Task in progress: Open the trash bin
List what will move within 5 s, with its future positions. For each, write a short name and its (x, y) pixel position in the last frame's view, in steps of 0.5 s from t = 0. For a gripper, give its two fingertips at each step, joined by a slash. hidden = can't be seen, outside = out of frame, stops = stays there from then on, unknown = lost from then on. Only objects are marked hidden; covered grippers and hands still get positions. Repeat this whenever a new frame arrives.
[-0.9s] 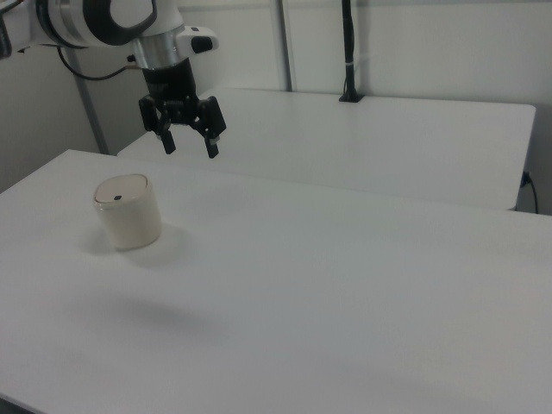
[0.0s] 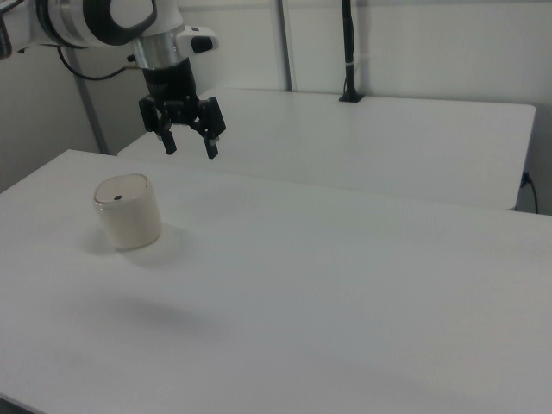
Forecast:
cream trash bin lid: (121, 188) (121, 188) (121, 188) (121, 188) (121, 188) (121, 188) (119, 182) (118, 175) (117, 166) (116, 160) (116, 160)
gripper: (213, 156)/(175, 153) (201, 161)/(194, 161) (192, 166)/(188, 166) (154, 172)/(154, 172) (129, 173)/(129, 173) (119, 190)/(119, 190) (120, 195)/(119, 195) (123, 179)/(123, 179) (171, 159)/(171, 159) (198, 161)/(194, 161) (215, 158)/(184, 156)

